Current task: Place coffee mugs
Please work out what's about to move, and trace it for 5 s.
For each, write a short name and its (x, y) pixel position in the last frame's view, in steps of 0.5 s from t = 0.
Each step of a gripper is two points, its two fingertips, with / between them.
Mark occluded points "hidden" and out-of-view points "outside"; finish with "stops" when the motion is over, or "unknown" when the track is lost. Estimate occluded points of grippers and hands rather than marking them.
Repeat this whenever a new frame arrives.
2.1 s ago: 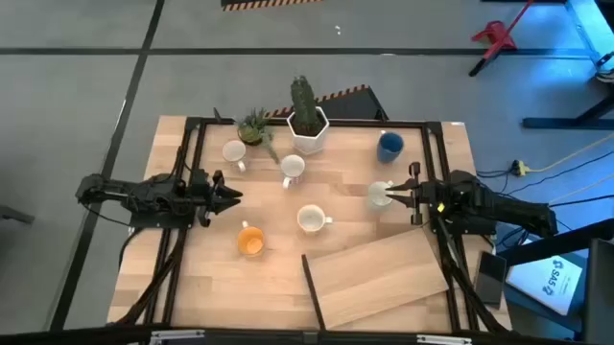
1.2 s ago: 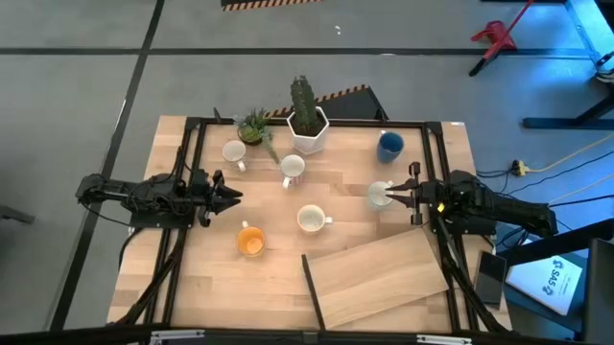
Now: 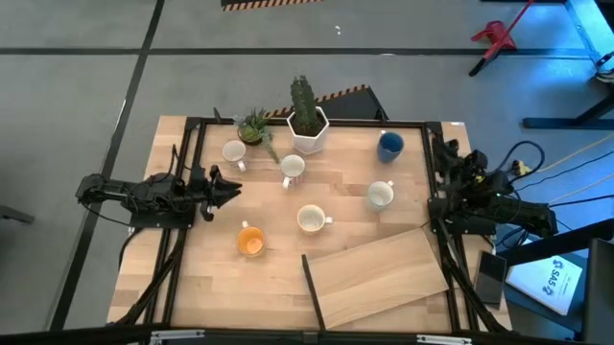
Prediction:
robot's left gripper: (241, 186)/(240, 190) (234, 164)/(236, 167) (213, 147)/(213, 152) (230, 159)/(233, 165) (227, 136)/(230, 141) (231, 143)/(234, 149) (252, 185)/(252, 192) (257, 197)/(256, 209) (246, 174)/(247, 186) (230, 160)/(234, 172) (220, 154)/(226, 165)
robot's right gripper: (431, 140)/(432, 138) (432, 134)/(433, 132) (412, 139)/(417, 134) (411, 139)/(420, 129) (383, 147)/(393, 133) (349, 153)/(353, 135) (332, 164)/(333, 146) (318, 166)/(319, 149) (300, 157)/(297, 140) (297, 160)/(294, 143) (295, 172)/(291, 156)

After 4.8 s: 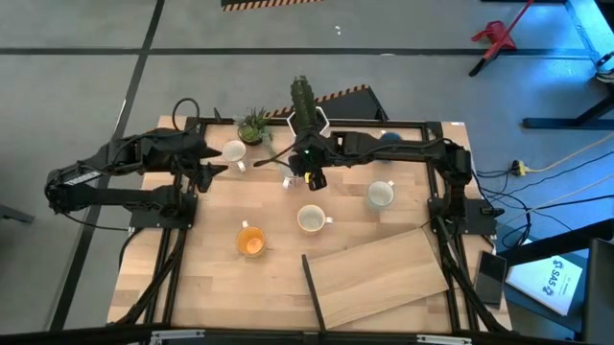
white patterned mug: (293, 170) hidden hidden hidden hidden hidden hidden (346, 271) (344, 279) (345, 292) (345, 297)
robot's right gripper: (297, 167)/(294, 151) (295, 182)/(290, 167) (300, 184)/(297, 176) (305, 179)/(304, 178) (298, 163)/(298, 163) (312, 187)/(312, 186) (342, 256)/(342, 255) (344, 283)/(344, 283) (342, 289)/(342, 288) (343, 311)/(343, 311) (344, 314)/(344, 314)

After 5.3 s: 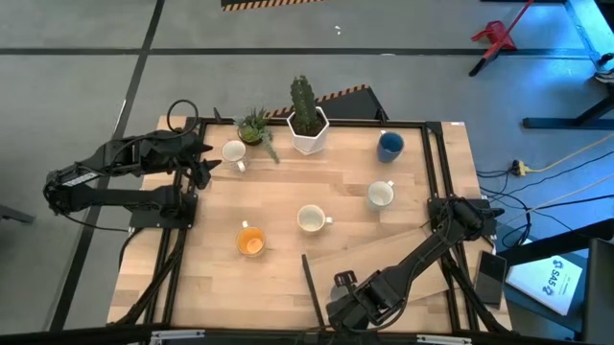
orange mug: (250, 240) (250, 240) (250, 240) (250, 240) (250, 240) (250, 240) (250, 240) (250, 240) (251, 239) (256, 235) (268, 224)
robot's left gripper: (214, 149)/(221, 160) (213, 147)/(221, 159) (213, 147)/(221, 159) (213, 147)/(221, 159) (216, 153)/(222, 164) (220, 172)/(222, 185) (224, 206)/(225, 219) (222, 223)/(224, 236) (234, 234)/(236, 247) (248, 238)/(251, 251) (262, 227)/(264, 240)
robot's right gripper: (345, 315)/(345, 313) (346, 318)/(344, 313) (346, 329)/(341, 317) (355, 332)/(348, 319) (337, 255)/(332, 243) (280, 240)/(275, 229) (284, 245)/(278, 234) stops

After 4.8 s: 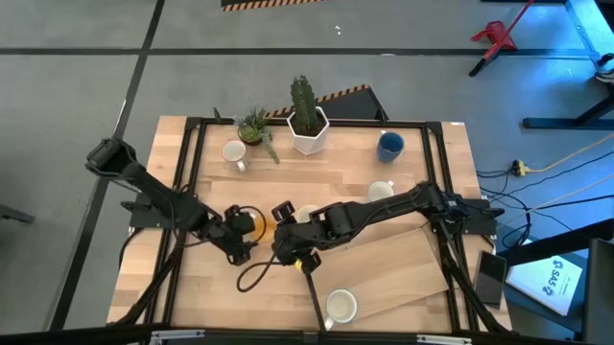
orange mug: (263, 229) (273, 220) (278, 217) hidden hidden hidden hidden hidden (280, 211) (282, 199) (321, 205)
robot's left gripper: (255, 231)/(258, 244) (266, 223)/(268, 236) (268, 215)/(271, 228) (269, 214)/(272, 227) (267, 212)/(270, 225) (254, 206)/(258, 218) stops
robot's right gripper: (282, 244)/(277, 233) (284, 241)/(278, 231) (285, 235)/(279, 225) (295, 225)/(288, 217) (293, 229)/(285, 221) (292, 230)/(284, 223) (292, 231)/(287, 227) (291, 227)/(290, 227) (291, 223)/(291, 223) (291, 213)/(291, 213) (329, 226)/(329, 226)

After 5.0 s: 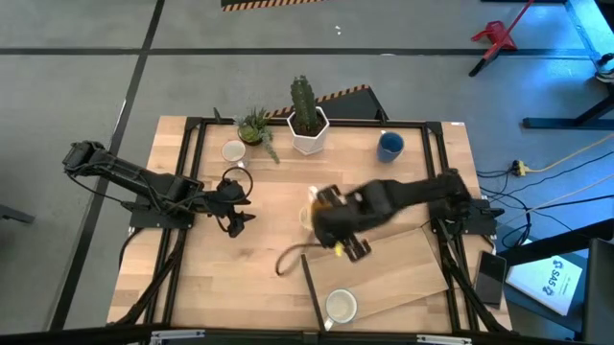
orange mug: (324, 205) (369, 254) (404, 292) (398, 293) (393, 294) (388, 294) (385, 292) stops
robot's right gripper: (331, 229)/(331, 229) (368, 281)/(368, 281) (397, 317)/(397, 317) (384, 312)/(384, 312) (380, 312)/(380, 312) (380, 312)/(380, 312) (378, 310)/(378, 310) (377, 310)/(378, 307) (374, 308)/(375, 304) (372, 311)/(375, 299) (368, 311)/(370, 297)

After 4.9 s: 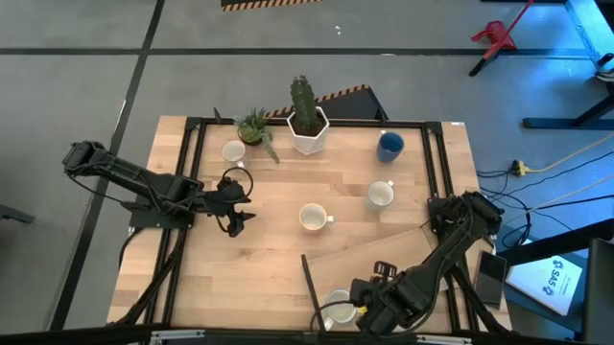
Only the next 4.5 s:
small white mug: (235, 154) (235, 154) (235, 154) (235, 154) (235, 154) (234, 154) (242, 160) (266, 171) (281, 177) (287, 182)
robot's left gripper: (252, 202)/(256, 215) (252, 205)/(255, 218) (237, 172)/(245, 184) (228, 152)/(234, 164) (228, 158)/(232, 170) (231, 162)/(232, 166) (243, 169)/(243, 169) (266, 182)/(266, 182) (282, 186)/(282, 186) (285, 189)/(284, 190)
robot's right gripper: (368, 310)/(371, 296) (374, 306)/(375, 290) (345, 258)/(348, 243) (334, 227)/(335, 213) (332, 220)/(334, 206) (332, 220)/(334, 205) (329, 201)/(332, 187) (329, 185)/(331, 172) stops

